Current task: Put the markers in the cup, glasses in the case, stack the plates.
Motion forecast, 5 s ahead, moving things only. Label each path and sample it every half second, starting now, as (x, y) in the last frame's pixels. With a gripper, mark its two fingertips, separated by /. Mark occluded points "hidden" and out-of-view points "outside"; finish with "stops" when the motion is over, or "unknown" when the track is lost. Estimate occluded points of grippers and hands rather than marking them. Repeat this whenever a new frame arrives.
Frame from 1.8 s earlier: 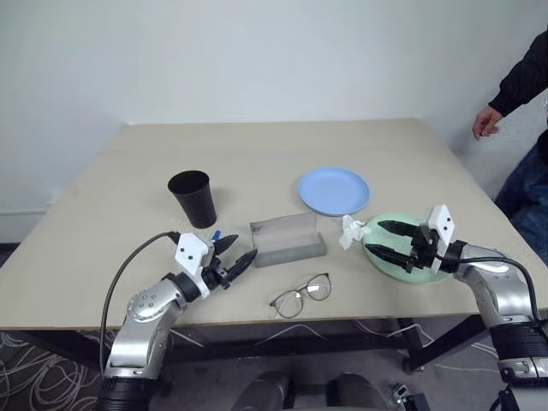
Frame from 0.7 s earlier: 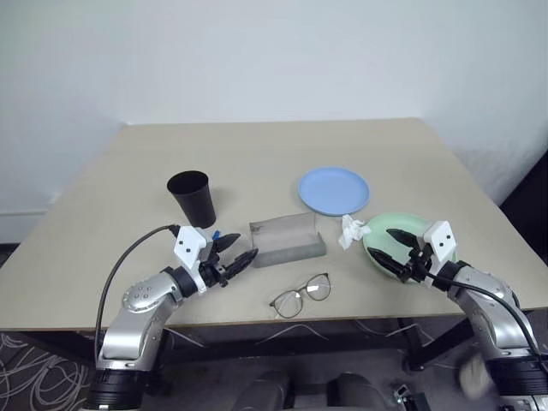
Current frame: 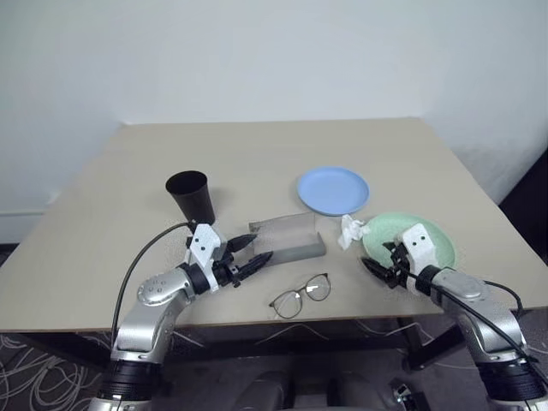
green plate: (409, 247) (413, 246) (421, 239) (405, 196) (352, 174) (332, 186) (326, 187) stops
crumpled white tissue: (353, 231) (353, 231) (354, 232) (353, 232) (353, 233) (349, 232) (346, 230) (343, 228) (340, 225) (337, 222) (334, 199)
left gripper: (258, 235)/(273, 252) (266, 232)/(282, 249) (271, 231)/(288, 248) (273, 228)/(289, 246) (270, 228)/(287, 245) (265, 226)/(283, 243) (265, 222)/(283, 239) stops
right gripper: (383, 244)/(360, 258) (380, 243)/(363, 253) (384, 238)/(373, 246) (377, 207)/(369, 214) (332, 192)/(327, 197) (315, 189)/(310, 198) (327, 179)/(320, 193) (333, 189)/(327, 201) (337, 204)/(332, 213) (341, 219)/(337, 225) (338, 198)/(332, 205)

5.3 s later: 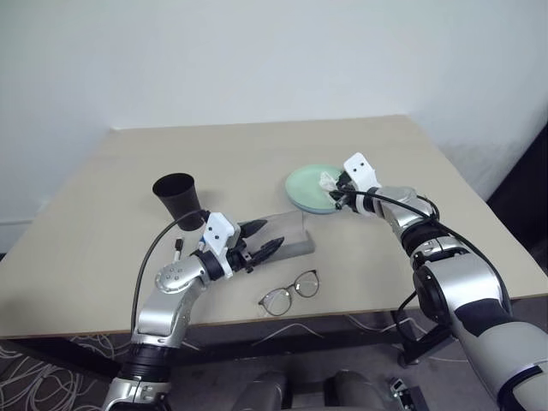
crumpled white tissue: (331, 186) (333, 198) stops
eyeglasses: (291, 292) (291, 292) (291, 292) (291, 292) (291, 292) (291, 292) (292, 292) (291, 286) (284, 258) (277, 231) (285, 235)
left gripper: (267, 220)/(284, 237) (265, 223)/(283, 241) (273, 235)/(286, 253) (282, 248)/(291, 269) (287, 269)/(295, 288) (289, 278)/(295, 295) (289, 282)/(292, 289) (288, 277)/(292, 282) (282, 252)/(285, 256) (276, 227)/(278, 231) (283, 230)/(286, 235)
right gripper: (334, 185)/(329, 193) (337, 178)/(325, 189) (336, 196)/(326, 215) (335, 224)/(327, 250) (337, 221)/(324, 252) (337, 223)/(323, 253) (337, 226)/(324, 256) (339, 228)/(325, 257) (342, 226)/(329, 256) (346, 225)/(332, 256) (348, 230)/(334, 260)

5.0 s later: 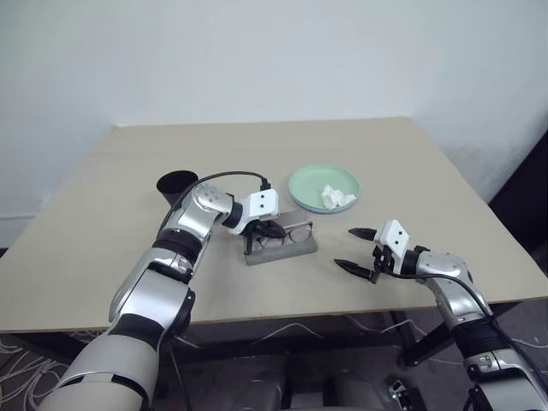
left gripper: (283, 230)/(286, 235) (279, 239)/(281, 243) (277, 231)/(279, 236) (276, 220)/(278, 225) (275, 210)/(277, 213) (281, 238)/(283, 242) (258, 242)/(269, 246) (222, 238)/(247, 242) (185, 234)/(225, 238) (186, 236)/(222, 240) (202, 235)/(220, 237)
right gripper: (348, 230)/(334, 260) (348, 230)/(334, 259) (345, 227)/(331, 257) (343, 223)/(329, 254) (340, 218)/(326, 251) (343, 213)/(328, 246) (342, 214)/(327, 247) (340, 216)/(326, 248) stops

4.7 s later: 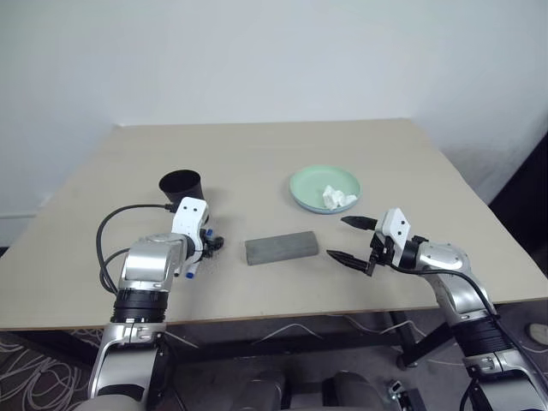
blue-capped marker: (200, 253) (208, 247) (195, 167) hidden hidden hidden hidden (194, 197) (194, 197) (194, 197) hidden
black-capped marker: (181, 256) (181, 256) (181, 256) (181, 256) (181, 256) (181, 256) (181, 256) (181, 256) (181, 256) (193, 249) (202, 152)
left gripper: (190, 239)/(221, 241) (210, 233)/(219, 234) (195, 147)/(205, 149) (176, 123)/(201, 125) (166, 135)/(207, 136) (179, 153)/(210, 160) (165, 194)/(200, 200) (152, 235)/(190, 241) (164, 235)/(192, 237) (202, 229)/(211, 230) (208, 119)/(217, 121)
right gripper: (341, 219)/(326, 251) (341, 218)/(326, 250) (341, 216)/(326, 248) (341, 214)/(326, 246) (342, 214)/(326, 245) (335, 212)/(321, 245) stops

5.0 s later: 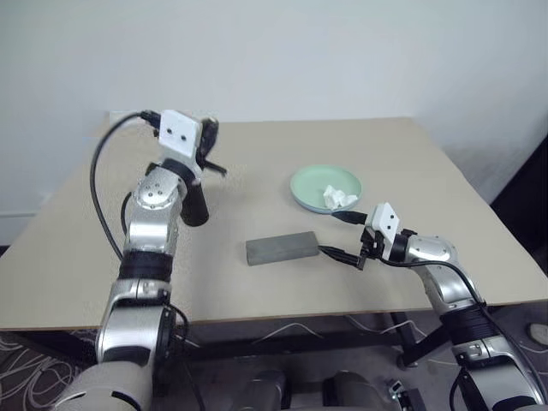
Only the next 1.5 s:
left gripper: (208, 119)/(217, 121) (212, 129)/(227, 136) (215, 139)/(238, 152) (223, 172)/(247, 191)

